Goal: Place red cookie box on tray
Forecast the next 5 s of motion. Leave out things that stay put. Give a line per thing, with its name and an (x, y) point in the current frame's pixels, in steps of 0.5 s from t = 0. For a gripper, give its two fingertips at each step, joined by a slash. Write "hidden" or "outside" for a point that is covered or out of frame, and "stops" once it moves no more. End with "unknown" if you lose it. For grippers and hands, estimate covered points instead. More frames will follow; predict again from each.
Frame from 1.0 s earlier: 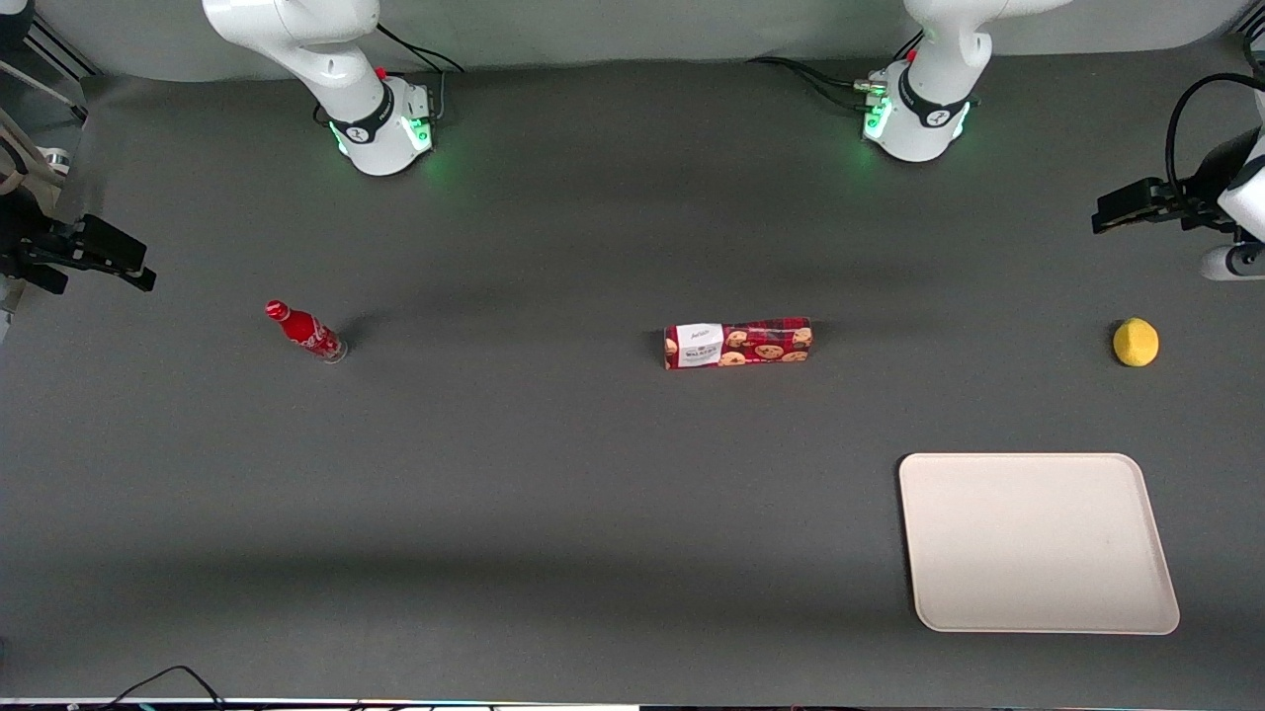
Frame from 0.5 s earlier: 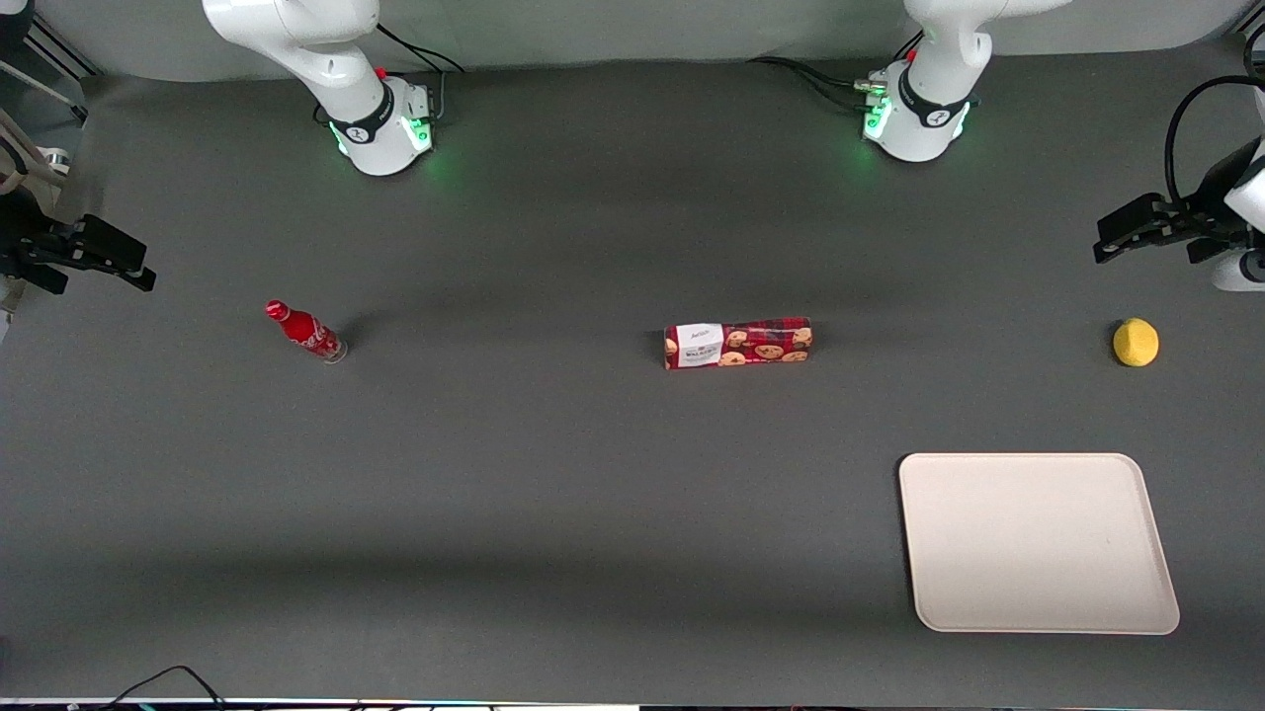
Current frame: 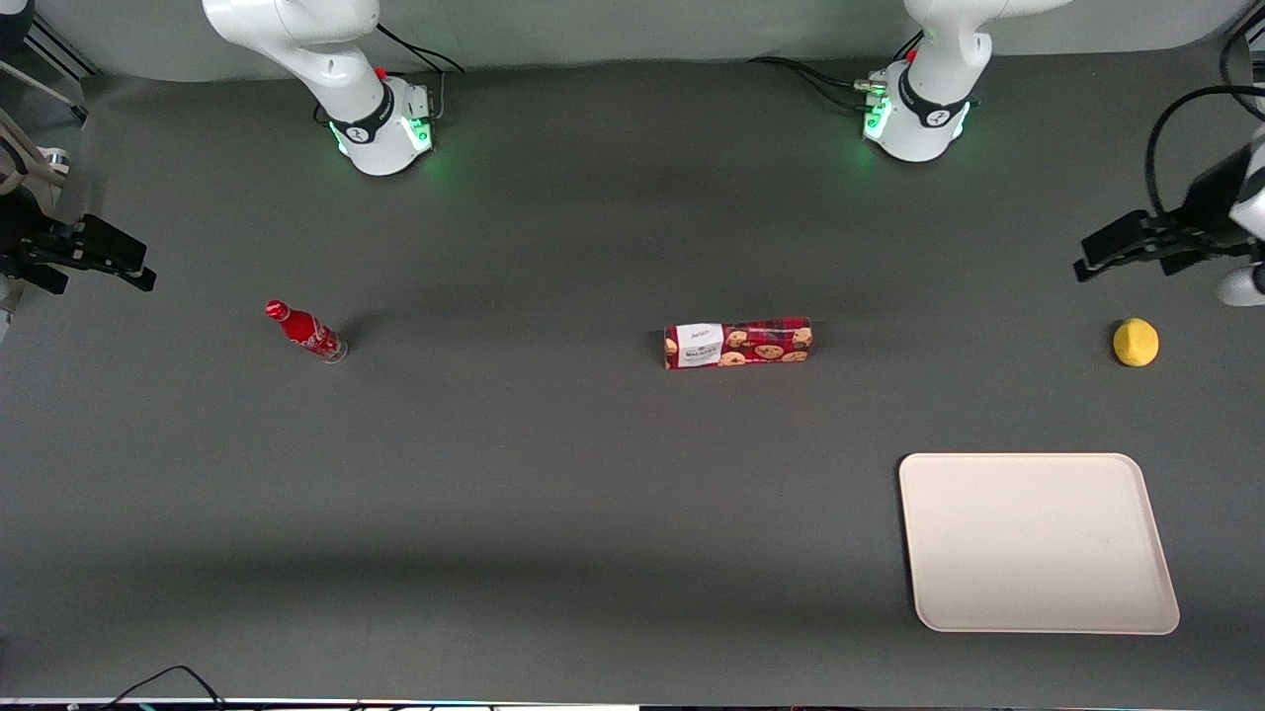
red cookie box: (737, 344) (737, 344) (737, 344) (737, 344) (737, 343) (749, 332) (851, 337) (953, 343) (1056, 351) (1184, 397) (1182, 465)
gripper: (1077, 275)/(1156, 268) (884, 288)/(939, 248) (795, 354)/(816, 298) (761, 379)/(773, 326) (753, 349)/(770, 303) (758, 336)/(763, 322) (782, 350)/(785, 344) (876, 368)/(881, 361) (1079, 369)/(1088, 363) (1243, 406)/(1256, 404) (1167, 497)/(1177, 498)

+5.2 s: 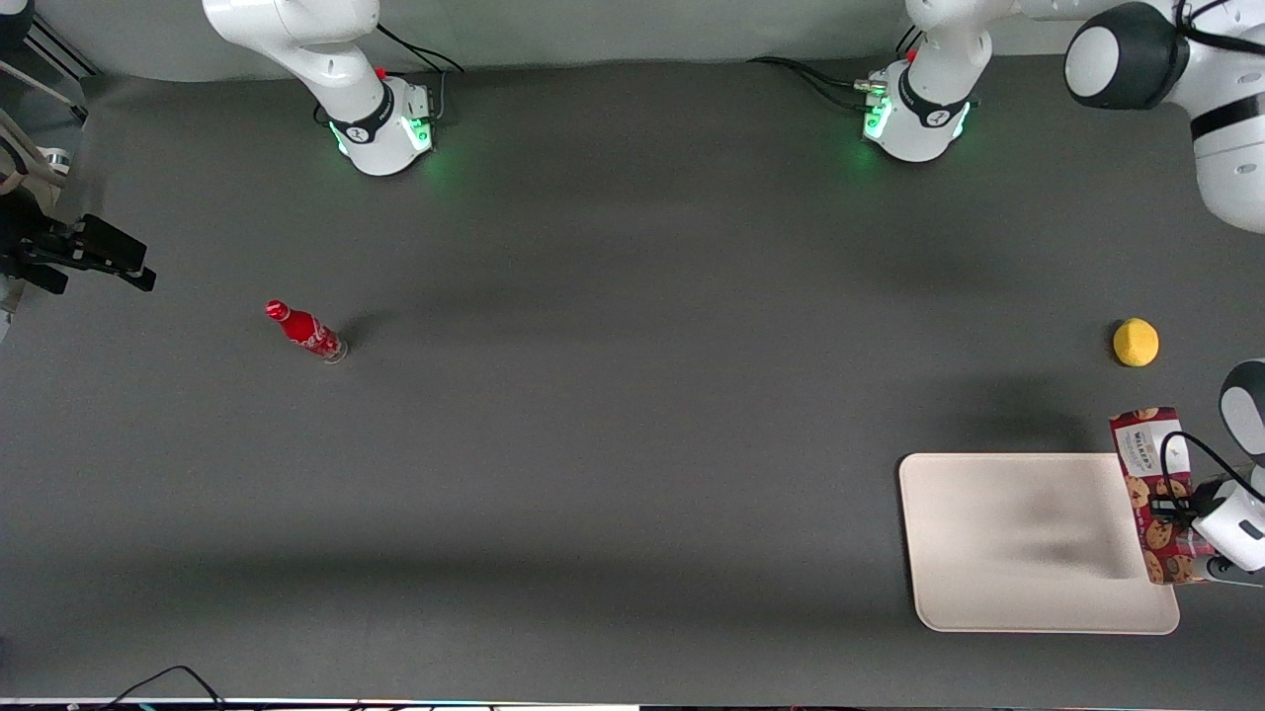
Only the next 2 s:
red cookie box: (1160, 496) (1153, 513) stops
gripper: (1164, 514)/(1173, 515) (1152, 531)/(1166, 532) (1144, 518)/(1209, 524) (1243, 441)/outside (1151, 304)/(1236, 309)

